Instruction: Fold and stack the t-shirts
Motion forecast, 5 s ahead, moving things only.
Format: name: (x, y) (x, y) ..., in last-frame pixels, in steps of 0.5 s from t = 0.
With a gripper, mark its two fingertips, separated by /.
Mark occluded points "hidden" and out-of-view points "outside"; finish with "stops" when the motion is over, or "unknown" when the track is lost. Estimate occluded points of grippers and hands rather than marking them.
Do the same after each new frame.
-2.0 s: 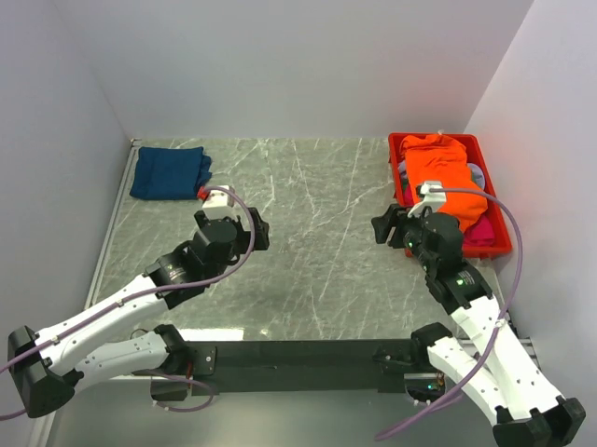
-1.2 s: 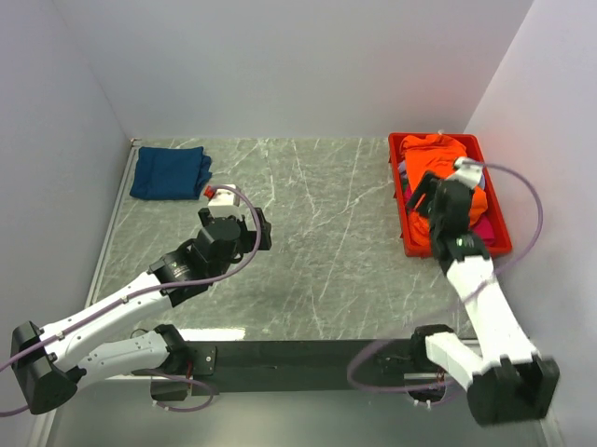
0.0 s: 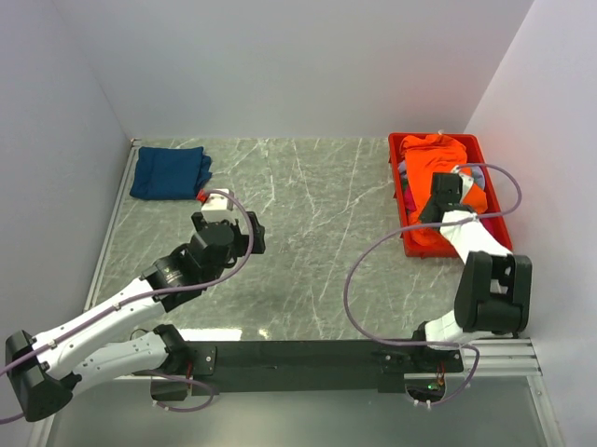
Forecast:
orange t-shirt: (441, 190) (402, 171) (318, 199) (302, 256) (304, 263) (304, 263) (304, 263) (304, 263) (280, 242) (256, 222) (278, 241)
robot's left gripper: (229, 228)/(263, 228) (226, 227)/(260, 227) (220, 228)/(254, 227) (220, 234)/(254, 232) (232, 280)/(261, 279) (237, 328)/(261, 326) (238, 330)/(256, 327) (252, 321)/(252, 321) (257, 286)/(257, 286) (177, 176)/(177, 176) (186, 210)/(186, 210)
robot's right gripper: (431, 221)/(431, 221) (438, 110)/(438, 110) (342, 124)/(342, 124) (358, 168)/(377, 170) (357, 229)/(378, 230) (356, 233)/(376, 234) (354, 237)/(373, 238) (336, 269)/(352, 268) (329, 284)/(337, 282) (356, 220)/(356, 220) (386, 235)/(390, 235)

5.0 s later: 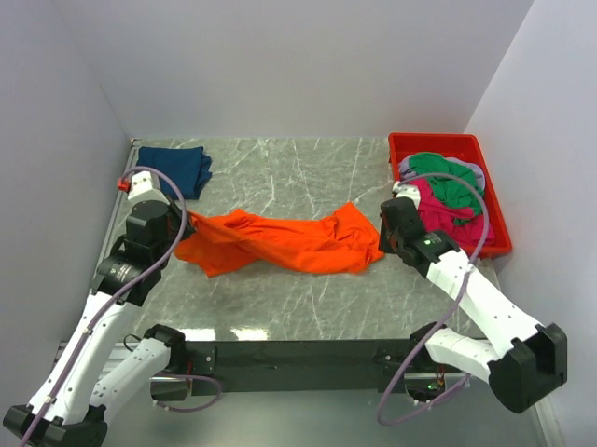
orange t-shirt: (280, 242) (278, 244) (278, 244) (278, 244) (278, 243) (274, 259) (270, 276) (274, 250) (284, 182) (287, 180) (285, 255)
robot's left gripper: (187, 213)/(187, 213) (192, 220)/(192, 220) (193, 221)/(193, 221) (193, 221)/(193, 221) (195, 214)/(195, 214) (144, 154)/(144, 154) (49, 170)/(49, 170) (205, 117)/(205, 117) (214, 105)/(214, 105) (179, 133)/(179, 133) (57, 157)/(57, 157)
robot's right gripper: (384, 239)/(388, 240) (356, 262)/(370, 262) (358, 274)/(372, 275) (362, 275)/(362, 275) (369, 234)/(369, 234) (413, 170)/(413, 170) (483, 186)/(483, 186) (398, 162)/(398, 162) (381, 148)/(381, 148) (423, 148)/(423, 148) (518, 187)/(518, 187)

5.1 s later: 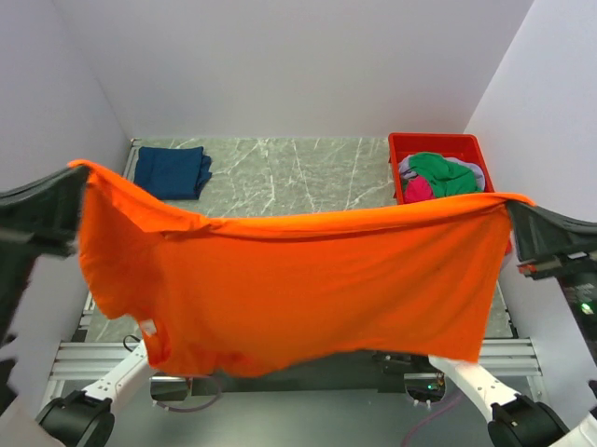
orange t-shirt: (285, 276) (289, 310) (293, 311) (294, 279) stops
robot's left gripper: (90, 158)/(90, 158) (216, 181)/(216, 181) (230, 201)/(230, 201) (205, 172)/(231, 162) (223, 175)/(249, 167) (234, 198)/(260, 190) (238, 211)/(264, 204) (238, 211)/(264, 203) (249, 205)/(275, 199) (269, 184)/(295, 178) (252, 200)/(279, 194)
robot's right gripper: (509, 189)/(509, 189) (392, 217)/(392, 217) (378, 220)/(378, 220) (376, 186)/(391, 190) (360, 194)/(381, 198) (343, 225)/(364, 225) (344, 231)/(365, 232) (343, 233)/(364, 234) (343, 236)/(364, 236) (343, 238)/(364, 239) (341, 242)/(362, 241)

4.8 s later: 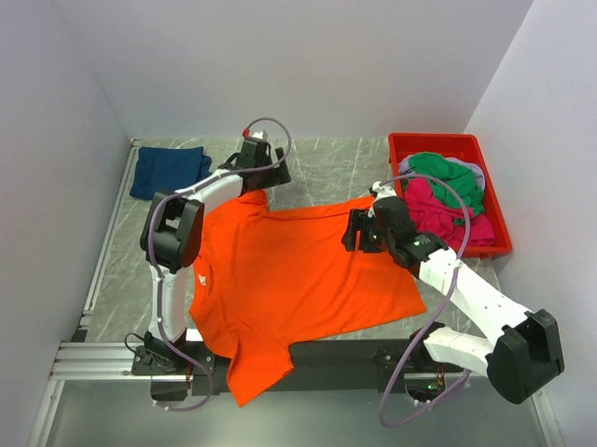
robot's left gripper: (264, 185)/(290, 179) (248, 201)/(275, 195) (248, 206)/(275, 199) (251, 202)/(277, 196) (256, 185)/(282, 182) (250, 191)/(277, 188) (236, 224)/(264, 219) (236, 238)/(263, 231) (239, 241)/(265, 234) stops
robot's right gripper: (343, 239)/(364, 239) (340, 242)/(361, 242) (340, 243)/(361, 242) (339, 243)/(360, 243) (339, 244)/(360, 243) (336, 250)/(357, 249) (322, 228)/(343, 227) (326, 220)/(346, 219) (329, 208)/(349, 208) (333, 192)/(352, 193) (343, 191)/(363, 193)

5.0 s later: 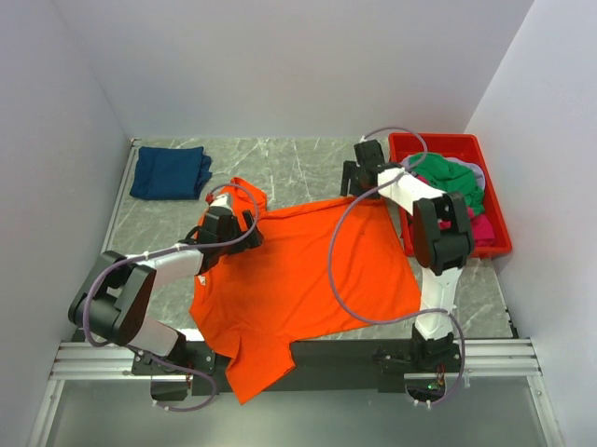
robot's left gripper: (236, 244)/(262, 238) (263, 232)/(289, 228) (328, 258)/(354, 264) (350, 283)/(374, 292) (350, 285)/(375, 293) (346, 285)/(372, 293) (343, 286)/(369, 294) (342, 287)/(367, 295) (340, 282)/(367, 291) (280, 244)/(308, 243) (244, 244)/(273, 240)
robot's right gripper: (344, 194)/(364, 196) (349, 199)/(369, 202) (348, 195)/(366, 199) (346, 189)/(363, 193) (357, 199)/(376, 203) (350, 212)/(368, 217) (346, 206)/(363, 211) (349, 190)/(367, 195) (356, 191)/(375, 196) (330, 230)/(350, 230) (326, 244)/(346, 244)

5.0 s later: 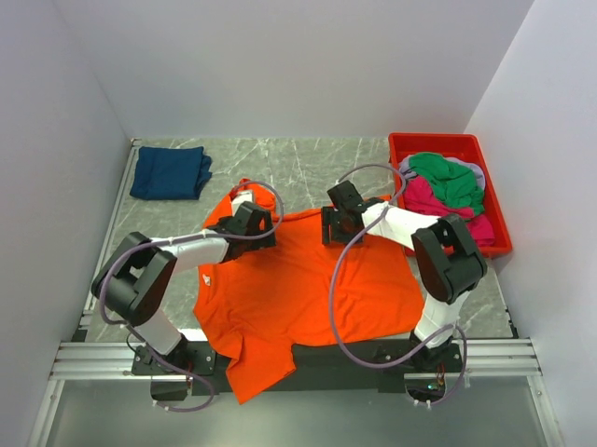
orange t-shirt: (298, 278) (296, 267) (292, 249) (291, 244) stops
robot's left gripper: (242, 243)/(270, 239) (243, 223)/(271, 218) (244, 205)/(270, 200) (240, 203)/(267, 198) (217, 262)/(247, 253) (216, 313)/(248, 305) (214, 338)/(246, 328) (217, 340)/(242, 334) (232, 338)/(233, 338) (238, 335)/(238, 335) (240, 323)/(240, 323)
robot's right gripper: (325, 243)/(345, 243) (320, 231)/(339, 232) (321, 217)/(339, 218) (322, 211)/(340, 212) (336, 216)/(356, 217) (356, 223)/(375, 227) (356, 222)/(375, 226) (356, 222)/(374, 226) (356, 222)/(375, 226) (368, 242)/(387, 248) (382, 264)/(402, 275)

